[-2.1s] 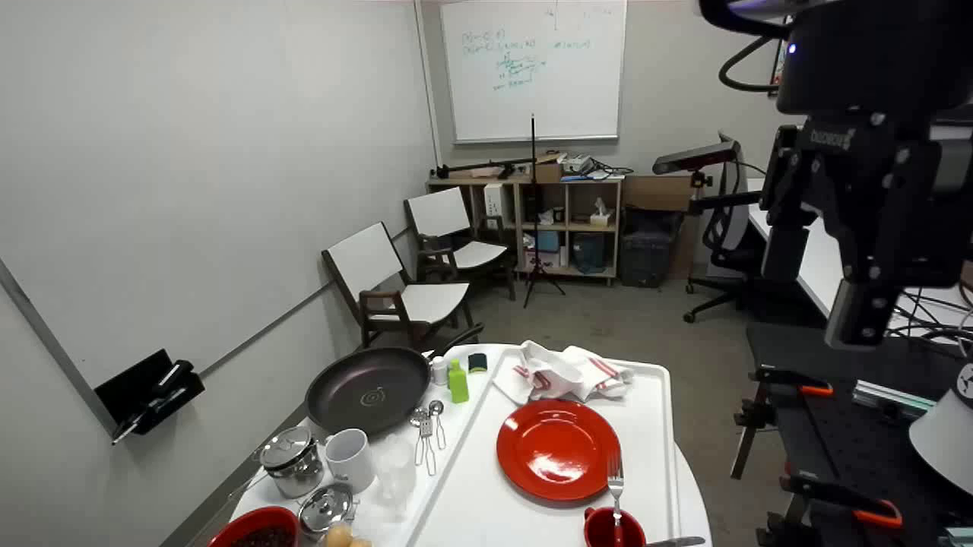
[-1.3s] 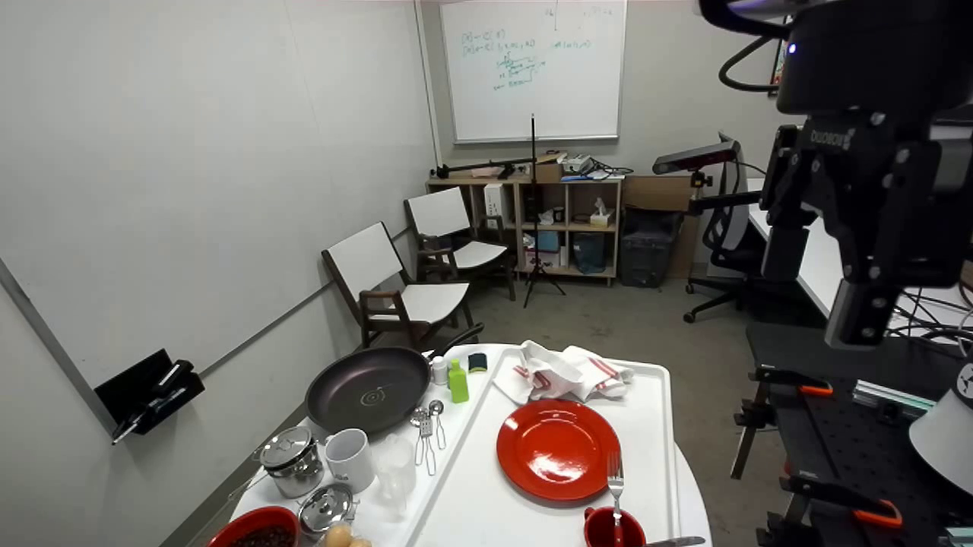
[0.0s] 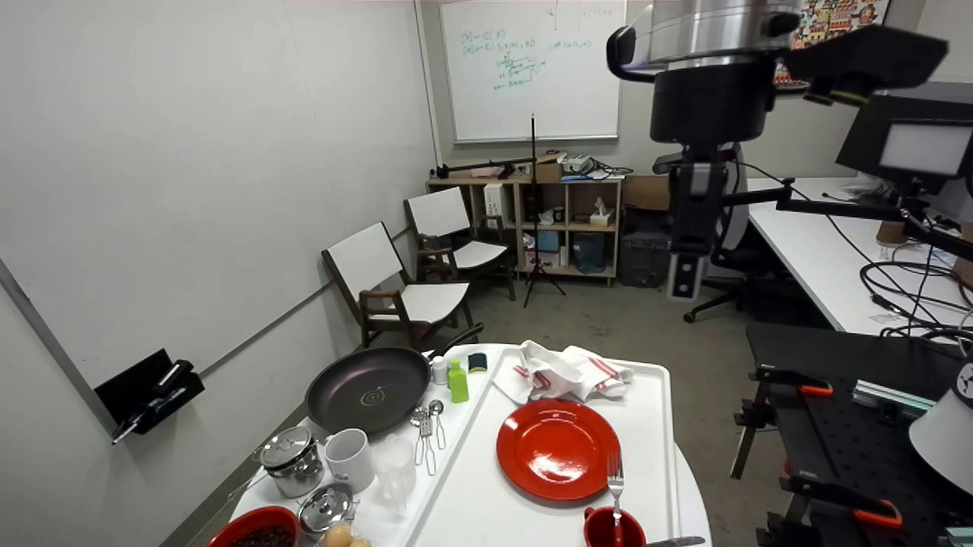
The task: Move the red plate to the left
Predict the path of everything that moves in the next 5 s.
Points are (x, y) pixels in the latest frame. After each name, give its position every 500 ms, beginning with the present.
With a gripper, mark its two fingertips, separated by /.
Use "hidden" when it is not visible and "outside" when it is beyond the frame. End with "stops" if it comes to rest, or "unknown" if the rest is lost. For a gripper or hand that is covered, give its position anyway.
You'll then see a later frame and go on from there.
gripper: (683, 263)/(682, 300) (623, 248)/(599, 273) (588, 243)/(559, 264) (562, 263)/(532, 283) (547, 283)/(516, 304) (541, 295)/(510, 316) (538, 295)/(507, 315) (542, 302)/(511, 323) (558, 324)/(526, 344) (574, 338)/(543, 360) (586, 349)/(560, 373)

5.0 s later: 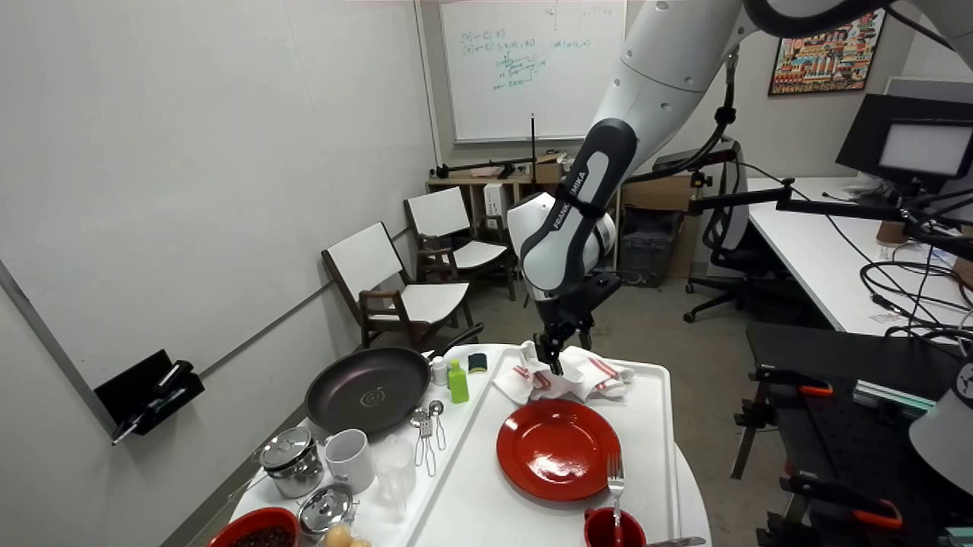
gripper: (586, 349)/(560, 373) (581, 363)/(559, 388) (576, 375)/(557, 401) (570, 378)/(551, 404) (570, 378)/(552, 404) (571, 378)/(552, 404) (581, 379)/(562, 404) (599, 395)/(582, 420) (595, 403)/(578, 429) (587, 413)/(570, 439) (579, 419)/(563, 446)

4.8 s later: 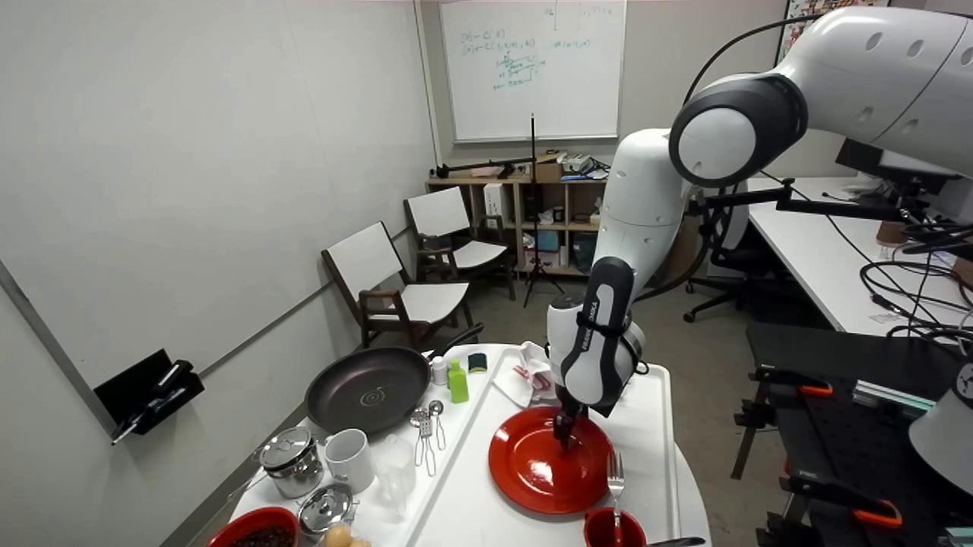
red plate: (552, 460) (543, 470) (543, 471) (543, 471) (543, 471) (543, 471) (543, 472) (543, 473) stops
gripper: (584, 417)/(567, 444) (571, 420)/(555, 448) (567, 427)/(552, 456) (572, 412)/(556, 440) (585, 405)/(569, 432) (596, 417)/(580, 444) (596, 425)/(581, 454) (592, 432)/(579, 464) (590, 432)/(577, 464) (588, 432)/(575, 464) (580, 431)/(568, 463)

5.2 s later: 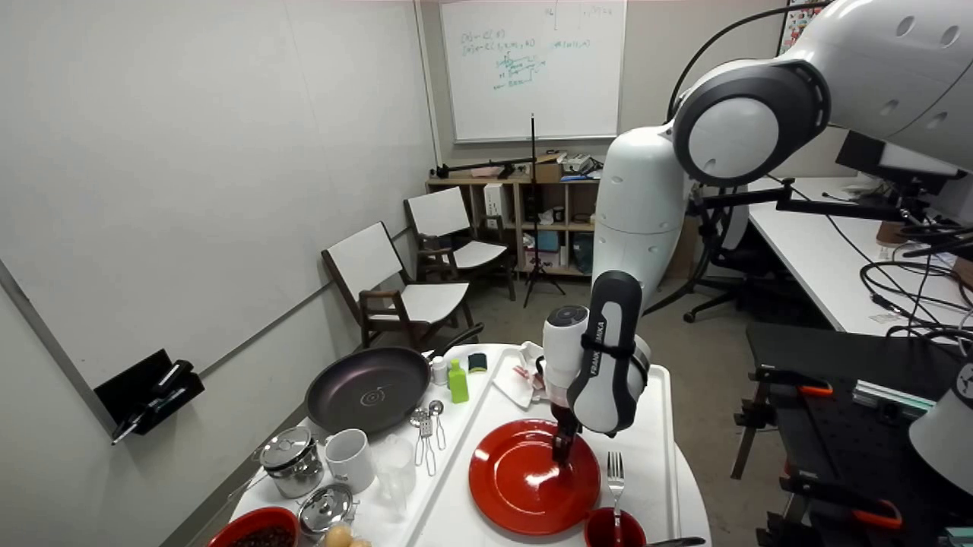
red plate: (534, 477) (528, 483) (520, 487) (510, 493) (504, 500) stops
gripper: (577, 431)/(564, 463) (572, 436)/(559, 468) (567, 442)/(555, 476) (560, 449)/(548, 484) (555, 455)/(543, 492) (552, 457)/(542, 495) (553, 443)/(544, 482) (573, 427)/(569, 468) (606, 403)/(605, 444) (600, 370)/(601, 409) (633, 377)/(639, 419)

